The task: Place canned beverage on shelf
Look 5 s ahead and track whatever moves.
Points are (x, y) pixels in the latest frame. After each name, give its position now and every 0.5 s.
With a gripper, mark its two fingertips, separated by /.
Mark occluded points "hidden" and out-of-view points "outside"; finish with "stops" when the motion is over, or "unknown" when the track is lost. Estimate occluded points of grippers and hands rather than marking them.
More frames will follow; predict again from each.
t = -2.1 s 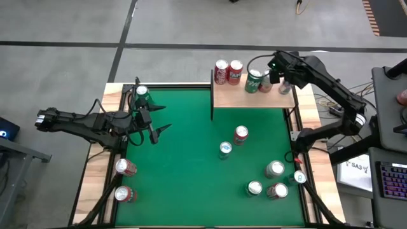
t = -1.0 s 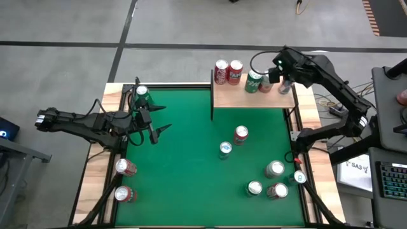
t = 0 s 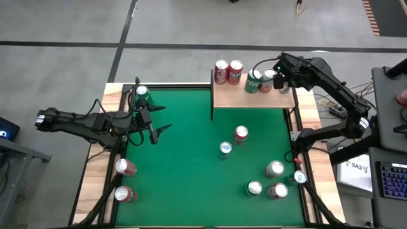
robot's left gripper: (166, 108)/(172, 124) (166, 108)/(172, 124) (168, 109)/(173, 125) (170, 110)/(175, 125) (170, 110)/(175, 125) (170, 109)/(175, 125) (170, 109)/(176, 125) (173, 113)/(179, 127) (182, 124)/(187, 137) (196, 128)/(200, 142) (195, 142)/(198, 155)
robot's right gripper: (294, 79)/(295, 79) (295, 78)/(295, 78) (294, 78)/(294, 78) (293, 76)/(293, 76) (284, 81)/(284, 81) (278, 83)/(279, 83) (267, 82)/(267, 82) (249, 96)/(249, 96) (230, 117)/(230, 117) (227, 130)/(227, 130) (225, 133)/(225, 133)

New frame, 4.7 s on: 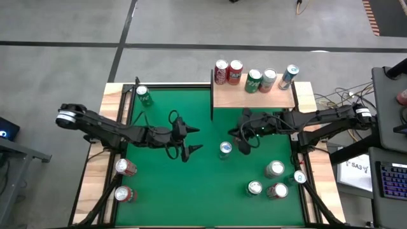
red Fanta can: (240, 135) (240, 135) (240, 135) hidden hidden hidden (240, 135) (240, 135) (240, 135) (241, 127) (240, 110)
robot's left gripper: (200, 131)/(203, 145) (192, 148)/(196, 159) (192, 151)/(196, 162) (193, 149)/(195, 162) (191, 131)/(194, 146) (179, 109)/(187, 124) stops
robot's right gripper: (227, 133)/(227, 133) (225, 133)/(225, 132) (226, 126)/(226, 125) (240, 126)/(240, 126) (244, 132)/(245, 132) (240, 135)/(249, 130) (234, 135)/(247, 129) (236, 137)/(248, 130) (234, 136)/(244, 130) (237, 131)/(248, 124) (229, 115)/(239, 108)

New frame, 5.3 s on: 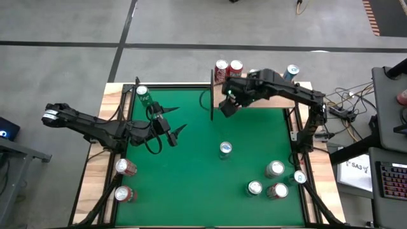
red Fanta can: (239, 101) (241, 88) (239, 90) (238, 91) stops
robot's right gripper: (230, 105)/(241, 99) (236, 92)/(246, 86) (234, 93)/(245, 87) (233, 92)/(244, 86) (231, 92)/(245, 85) (229, 85)/(243, 78) (232, 92)/(236, 88) (238, 80)/(238, 80) (242, 83)/(242, 83) stops

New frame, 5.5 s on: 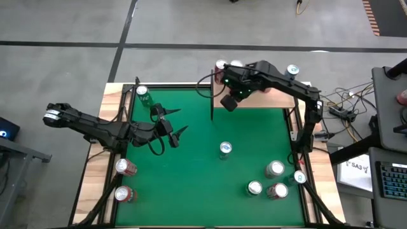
robot's left gripper: (181, 110)/(187, 125) (181, 110)/(187, 125) (181, 110)/(187, 125) (181, 110)/(187, 125) (181, 110)/(187, 125) (181, 110)/(187, 125) (184, 116)/(190, 131) (186, 130)/(190, 145) (192, 136)/(196, 151) (201, 140)/(205, 156) (211, 139)/(215, 154)
robot's right gripper: (235, 95)/(235, 95) (238, 90)/(238, 90) (238, 93)/(238, 93) (240, 91)/(240, 91) (237, 87)/(237, 87) (235, 88)/(235, 88) (221, 108)/(221, 108) (217, 129)/(217, 129) (215, 139)/(215, 139) stops

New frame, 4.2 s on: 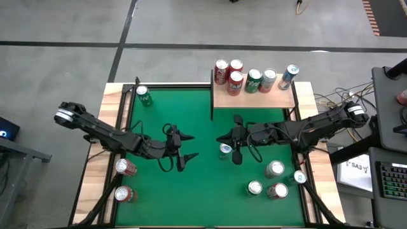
slim teal can: (225, 151) (225, 151) (225, 151) (225, 151) (225, 149) (222, 145) (211, 133) (206, 128) (210, 129) (213, 130) (214, 130)
robot's left gripper: (195, 138)/(199, 153) (205, 139)/(209, 154) (215, 140)/(219, 155) (223, 141)/(227, 155) (225, 141)/(228, 153) (224, 140)/(227, 150) (210, 124)/(214, 135) (204, 119)/(208, 130) (208, 122)/(213, 132) (213, 122)/(218, 132) (213, 122)/(218, 132)
robot's right gripper: (216, 140)/(216, 140) (216, 140)/(216, 140) (217, 140)/(217, 140) (217, 140)/(217, 140) (216, 140)/(216, 140) (217, 140)/(217, 140) (220, 138)/(220, 138) (220, 134)/(220, 134) (219, 136)/(222, 125) (216, 136)/(221, 119) (212, 133)/(217, 117)

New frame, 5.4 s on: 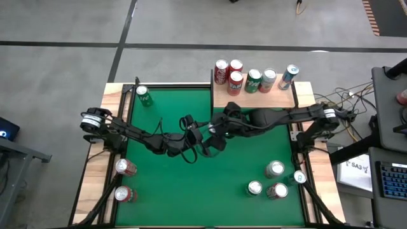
slim teal can: (214, 130) (214, 130) (214, 130) hidden hidden hidden hidden (284, 92) stops
robot's left gripper: (212, 122)/(218, 132) (213, 123)/(218, 132) (213, 122)/(218, 132) (212, 122)/(219, 136) (211, 124)/(218, 139) (208, 121)/(215, 136) (196, 116)/(203, 131) (173, 108)/(180, 123) (168, 107)/(175, 121) stops
robot's right gripper: (210, 131)/(217, 116) (207, 131)/(213, 120) (208, 130)/(212, 121) (215, 128)/(219, 119) (239, 112)/(244, 103) (266, 99)/(273, 92) (277, 93)/(285, 89) (277, 88)/(285, 85) stops

